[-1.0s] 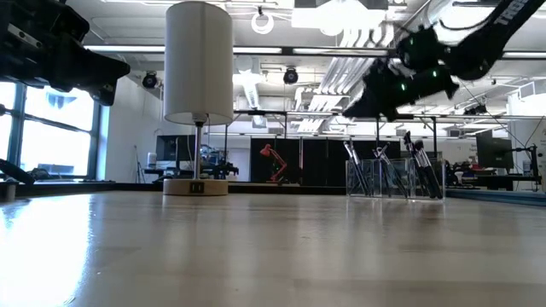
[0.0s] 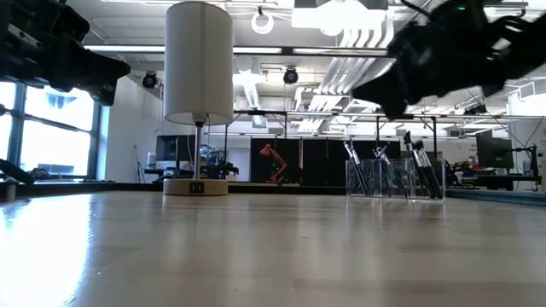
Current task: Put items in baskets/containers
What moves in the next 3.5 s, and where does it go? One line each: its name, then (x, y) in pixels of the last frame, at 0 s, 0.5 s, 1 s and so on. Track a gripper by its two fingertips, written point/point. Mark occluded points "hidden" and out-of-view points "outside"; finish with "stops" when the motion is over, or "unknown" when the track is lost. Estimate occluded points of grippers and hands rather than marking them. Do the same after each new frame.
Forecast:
robot's right gripper: (348, 91)/(348, 91) (402, 86)/(402, 86) (430, 71)/(430, 71) (451, 69)/(451, 69) stops

